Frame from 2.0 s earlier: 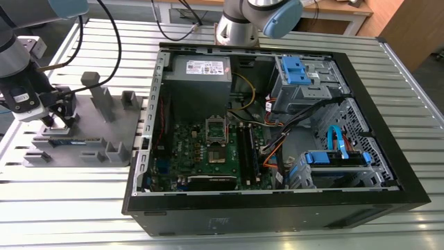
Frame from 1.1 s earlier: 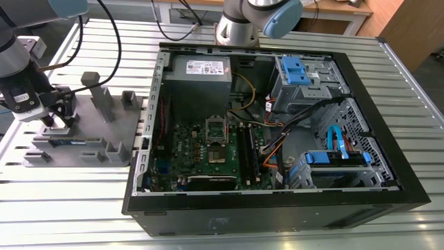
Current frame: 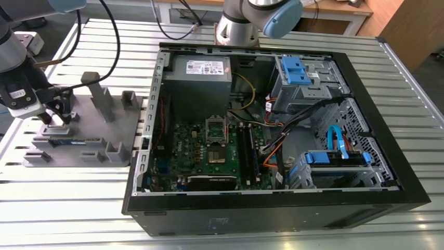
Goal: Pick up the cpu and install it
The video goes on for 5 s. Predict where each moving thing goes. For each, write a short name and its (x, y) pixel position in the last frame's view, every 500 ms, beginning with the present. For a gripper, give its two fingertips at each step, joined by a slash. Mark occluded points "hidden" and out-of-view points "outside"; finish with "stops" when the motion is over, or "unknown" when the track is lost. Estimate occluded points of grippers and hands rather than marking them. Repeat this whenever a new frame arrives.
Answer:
silver square CPU: (58, 121) (57, 120) (57, 120) (56, 120) (55, 118) (53, 116) (51, 113) (48, 111) (46, 108) (42, 104) (39, 100)
gripper: (71, 126)/(54, 126) (70, 125)/(53, 125) (70, 125)/(53, 125) (70, 125)/(53, 125) (69, 123)/(51, 124) (67, 121)/(50, 122) (66, 119)/(48, 120) (64, 117)/(46, 117) (61, 114)/(43, 114) (58, 110)/(39, 110) (54, 105)/(35, 105)

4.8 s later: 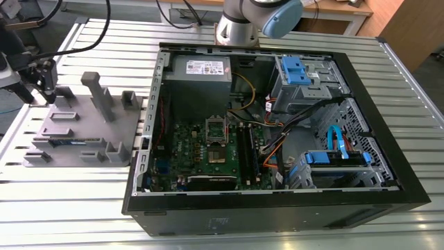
silver square CPU: (40, 101) (37, 98) (36, 97) (36, 97) (35, 95) (33, 93) (31, 91) (30, 90) (28, 88) (26, 85) (22, 81)
gripper: (57, 108)/(38, 108) (53, 103)/(33, 103) (52, 102)/(32, 102) (52, 102)/(32, 102) (51, 101)/(32, 102) (49, 99)/(30, 99) (47, 96)/(27, 96) (47, 96)/(27, 96) (46, 95)/(26, 95) (43, 91)/(23, 91) (40, 87)/(19, 87)

